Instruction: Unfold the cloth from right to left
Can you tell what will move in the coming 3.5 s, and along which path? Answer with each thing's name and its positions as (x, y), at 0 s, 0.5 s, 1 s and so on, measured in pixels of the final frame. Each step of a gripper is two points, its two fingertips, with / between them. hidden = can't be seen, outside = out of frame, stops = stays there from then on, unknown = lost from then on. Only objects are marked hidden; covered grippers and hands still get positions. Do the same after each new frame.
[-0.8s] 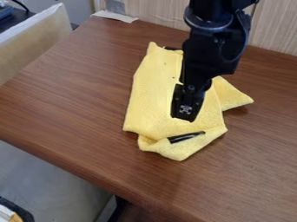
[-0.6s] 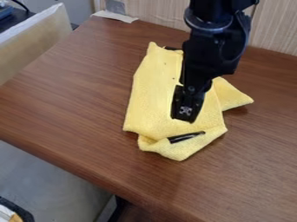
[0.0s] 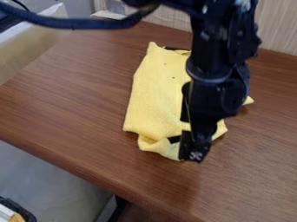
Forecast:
yellow cloth: (176, 103) (177, 102) (177, 101) (174, 97) (168, 91) (156, 90) (141, 91) (128, 93)
black robot gripper: (188, 161)/(191, 123) (188, 170)/(191, 138) (189, 159)/(190, 146) (169, 136)/(169, 131) (135, 105)/(136, 101) (101, 96)/(101, 93) (66, 102)/(65, 99) (38, 107)/(36, 104)

